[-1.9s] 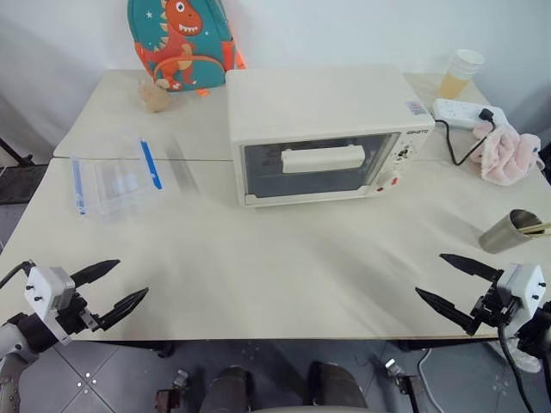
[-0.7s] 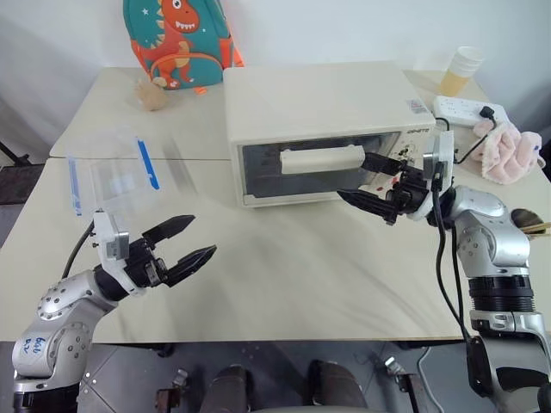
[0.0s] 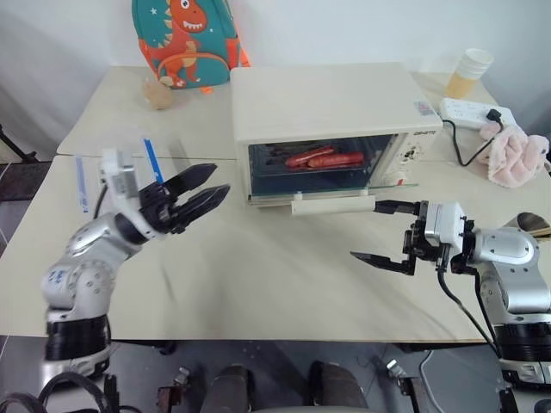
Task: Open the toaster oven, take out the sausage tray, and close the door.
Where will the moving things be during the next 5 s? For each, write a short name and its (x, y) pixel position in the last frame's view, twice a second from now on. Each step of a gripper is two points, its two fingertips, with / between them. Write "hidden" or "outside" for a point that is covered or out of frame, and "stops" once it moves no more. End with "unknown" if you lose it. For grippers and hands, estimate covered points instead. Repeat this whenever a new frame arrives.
glass oven door with cream handle: (325, 197) (326, 205) (317, 226) (313, 234) (308, 235) (307, 235) (305, 235) (303, 235) (305, 235) (307, 235) (311, 235)
ridged metal baking tray: (311, 148) (313, 148) (307, 148) (306, 148) (302, 147) (301, 146) (299, 145) (298, 149) (303, 169) (307, 190) (323, 208)
red sausage: (309, 156) (313, 156) (305, 156) (304, 155) (300, 155) (297, 153) (294, 152) (294, 155) (303, 176) (312, 196) (328, 215)
red sausage: (336, 160) (338, 160) (331, 158) (330, 158) (325, 157) (322, 154) (319, 151) (318, 155) (328, 176) (337, 196) (355, 214)
left gripper: (217, 165)/(231, 186) (282, 179)/(280, 186) (285, 223)/(284, 226) (264, 241)/(263, 244) (221, 229)/(225, 233) (215, 222)/(225, 235) (209, 215)/(226, 236) (205, 211)/(227, 238) (203, 211)/(224, 238) (201, 212)/(221, 238) (217, 220)/(229, 241)
right gripper: (360, 206)/(350, 253) (362, 217)/(350, 262) (469, 237)/(439, 274) (353, 173)/(328, 213) (316, 161)/(308, 188) (311, 161)/(307, 181) (307, 161)/(306, 174) (306, 165)/(307, 171) (314, 187)/(316, 194) (323, 209)/(325, 216) (340, 227)/(343, 234)

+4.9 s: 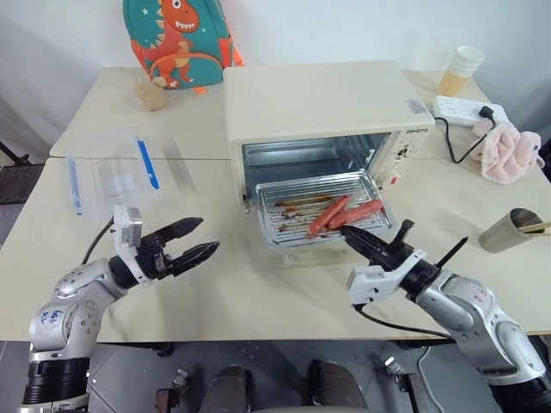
glass oven door with cream handle: (312, 235) (309, 235) (316, 234) (314, 234) (312, 234) (312, 234) (313, 229) (318, 212) (318, 166) (321, 166) (332, 167)
ridged metal baking tray: (323, 207) (323, 209) (310, 219) (265, 234) (221, 250) (167, 257) (143, 258) (132, 255) (172, 264) (276, 266) (321, 253)
red sausage: (328, 215) (329, 215) (317, 223) (268, 236) (219, 249) (168, 253) (149, 255) (142, 251) (175, 260) (285, 277) (331, 268)
red sausage: (355, 214) (356, 214) (343, 219) (302, 240) (261, 260) (216, 255) (196, 249) (189, 243) (221, 257) (313, 288) (352, 281)
left gripper: (204, 219)/(220, 243) (268, 225)/(262, 233) (282, 208)/(279, 216) (235, 228)/(233, 235) (188, 247)/(187, 254) (139, 260)/(140, 266) (119, 266)/(121, 272) (111, 264)/(114, 269) (147, 270)/(149, 276) (243, 257)/(241, 262) (291, 244)/(288, 250)
right gripper: (340, 227)/(343, 234) (342, 228)/(344, 236) (331, 234)/(334, 243) (357, 242)/(355, 259) (384, 250)/(376, 275) (399, 247)/(397, 255) (389, 242)/(390, 245) (385, 217)/(385, 220) (387, 187)/(387, 189) (393, 248)/(387, 278) (410, 258)/(402, 312)

